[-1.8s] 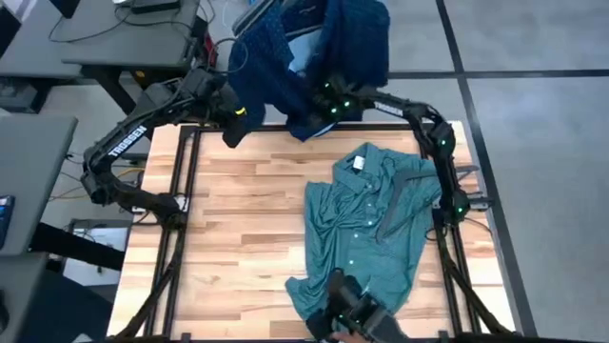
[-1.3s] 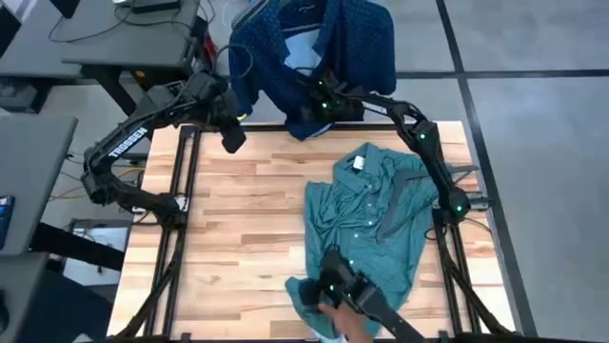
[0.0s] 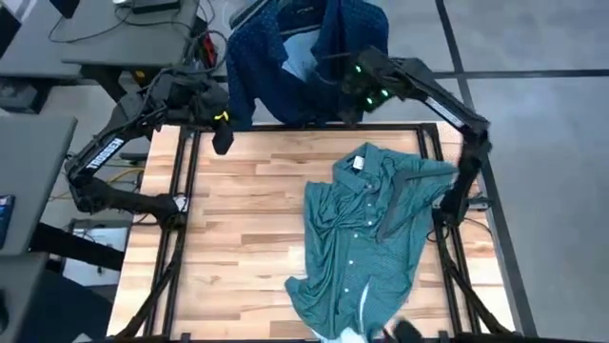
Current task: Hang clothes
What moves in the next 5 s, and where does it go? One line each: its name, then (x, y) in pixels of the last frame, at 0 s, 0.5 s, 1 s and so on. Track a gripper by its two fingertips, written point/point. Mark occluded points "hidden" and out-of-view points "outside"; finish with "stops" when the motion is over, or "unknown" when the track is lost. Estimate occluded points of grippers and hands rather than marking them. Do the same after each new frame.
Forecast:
green button-up shirt: (364, 235) (364, 235) (364, 235) (364, 235) (364, 235) (348, 236) (329, 237) (318, 237) stops
gray clothes hanger: (411, 190) (411, 190) (411, 190) (411, 190) (411, 190) (399, 191) (383, 192) (375, 193) stops
left gripper: (242, 122)/(245, 105) (285, 166)/(289, 149) (328, 209)/(332, 192) (332, 220)/(335, 209) (327, 223)/(329, 218) (306, 209)/(307, 204) (281, 190)/(282, 184) (272, 179)/(273, 172) (285, 183)/(287, 170) (293, 184)/(295, 168) (292, 181)/(294, 166)
right gripper: (322, 97)/(325, 81) (336, 148)/(338, 132) (350, 199)/(350, 182) (353, 216)/(352, 204) (354, 225)/(353, 219) (348, 216)/(347, 209) (340, 202)/(339, 192) (342, 192)/(341, 180) (361, 189)/(359, 176) (372, 183)/(370, 172) (372, 174)/(370, 167)

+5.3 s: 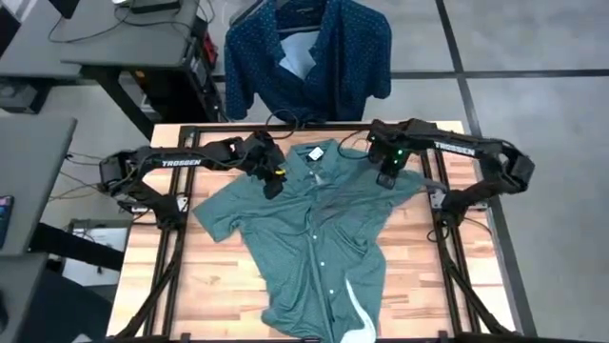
gray clothes hanger: (375, 188) (371, 162) (365, 143) (355, 149) stops
left gripper: (291, 179)/(293, 164) (291, 174)/(292, 158) (292, 171)/(293, 155) (297, 176)/(302, 163) (291, 174)/(300, 163) (289, 178)/(298, 168) (288, 183)/(297, 174) (290, 185)/(297, 178) (292, 187)/(296, 181) (294, 188)/(297, 184) (297, 189)/(299, 186)
right gripper: (372, 169)/(370, 165) (365, 146)/(363, 143) (357, 130)/(355, 126) (345, 133)/(344, 130) stops

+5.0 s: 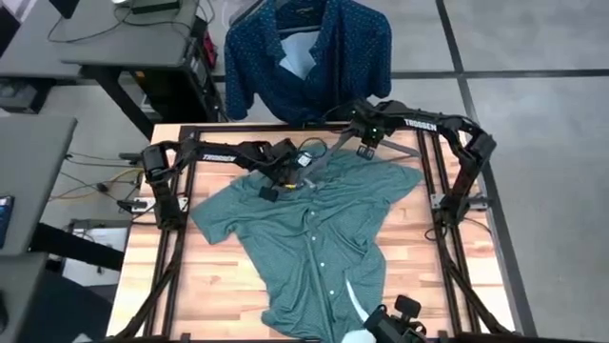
gray clothes hanger: (356, 148) (347, 152) (330, 164) (306, 178) (306, 179) (306, 179) (306, 179) (303, 174) (300, 170) (297, 166) (295, 165)
left gripper: (297, 189)/(299, 186) (304, 171)/(306, 168) (305, 174)/(307, 171) (305, 174)/(307, 171) (306, 171)/(309, 165) (301, 161)/(304, 148) (308, 176)/(310, 169) (307, 170)/(309, 164) (306, 164)/(308, 159) (304, 159)/(305, 155) (299, 156)/(301, 152)
right gripper: (348, 132)/(346, 129) (340, 137)/(338, 133) (319, 152)/(318, 149) (304, 168)/(304, 164) (304, 161)/(305, 149) (322, 118)/(324, 102) (324, 119)/(327, 103) (324, 123)/(327, 107) (323, 126)/(327, 111) (319, 131)/(325, 117) (312, 139)/(318, 126)

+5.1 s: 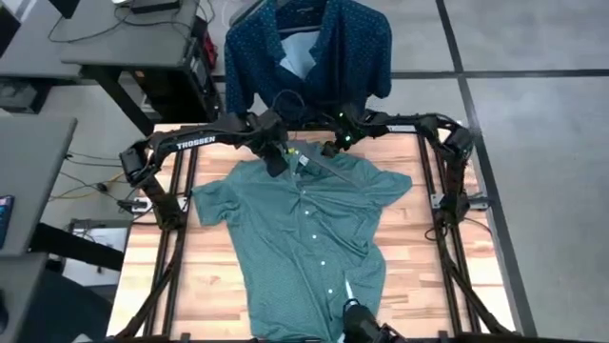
gray clothes hanger: (295, 165) (294, 170) (294, 176) (291, 179) (289, 180) (285, 175) (287, 170) (289, 170) (290, 169) (294, 168) (297, 167)
left gripper: (298, 155)/(300, 152) (297, 158)/(299, 154) (296, 161)/(298, 157) (293, 164)/(295, 160) (289, 165)/(291, 161) (277, 151)/(280, 144) (276, 138)/(277, 125) (285, 143)/(284, 129) (292, 152)/(291, 138) (297, 156)/(296, 145) (296, 158)/(296, 153)
right gripper: (310, 140)/(317, 128) (306, 147)/(311, 138) (302, 153)/(305, 147) (298, 160)/(300, 156) (295, 162)/(297, 158) (305, 152)/(309, 143) (317, 142)/(323, 129) (320, 141)/(327, 127) (324, 139)/(330, 126) (327, 137)/(334, 124) (330, 135)/(336, 122)

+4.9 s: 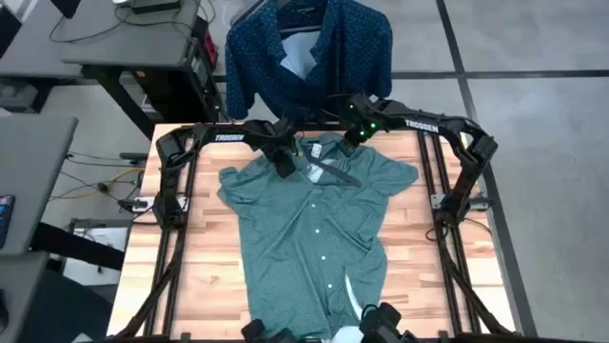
green button-up shirt: (311, 229) (309, 220) (305, 211) (304, 206) (300, 200) (295, 192) (293, 193) (293, 203) stops
gray clothes hanger: (299, 167) (293, 158) (290, 150) (290, 145) (286, 139) (277, 133) (277, 138) (283, 150) (286, 154) stops
left gripper: (299, 158)/(299, 152) (287, 142)/(288, 138) (284, 133)/(285, 129) (286, 130)/(287, 126) (283, 124)/(284, 120) (271, 120)/(272, 116) (265, 125)/(266, 119) (263, 132)/(264, 120) (268, 136)/(269, 123) (277, 138)/(278, 126) (287, 141)/(287, 129)
right gripper: (329, 136)/(336, 123) (334, 133)/(340, 119) (332, 130)/(338, 116) (315, 137)/(322, 123) (303, 136)/(309, 122) (311, 128)/(316, 112) (322, 134)/(326, 118) (325, 132)/(328, 115) (331, 127)/(334, 110) (338, 122)/(342, 105) (346, 116)/(350, 99)

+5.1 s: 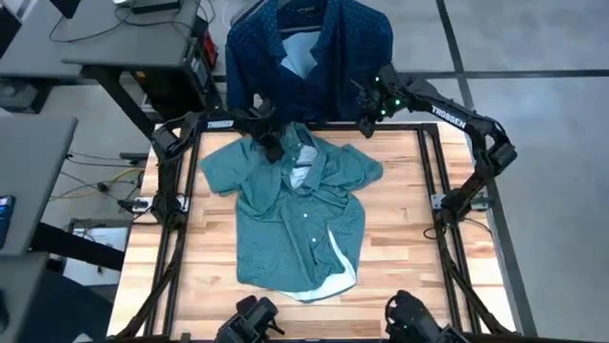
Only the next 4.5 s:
green button-up shirt: (294, 208) (293, 208) (293, 202) (293, 195) (292, 192) (290, 192) (288, 191) (289, 191) (303, 163) (306, 132)
gray clothes hanger: (287, 154) (287, 154) (289, 141) (289, 131) (287, 128) (287, 128) (286, 125) (288, 128) (304, 88) (308, 77)
left gripper: (289, 141)/(288, 130) (289, 140)/(288, 134) (285, 132)/(286, 128) (278, 131)/(279, 127) (273, 135)/(274, 131) (271, 138)/(272, 134) (266, 139)/(268, 133) (265, 145)/(268, 128) (263, 124)/(265, 106) (252, 108)/(253, 90)
right gripper: (347, 115)/(351, 98) (345, 117)/(348, 100) (345, 122)/(348, 104) (332, 127)/(335, 111) (322, 133)/(326, 117) (320, 139)/(324, 122) (320, 137)/(324, 125) (320, 139)/(322, 134) (333, 102)/(335, 98) (340, 92)/(342, 89)

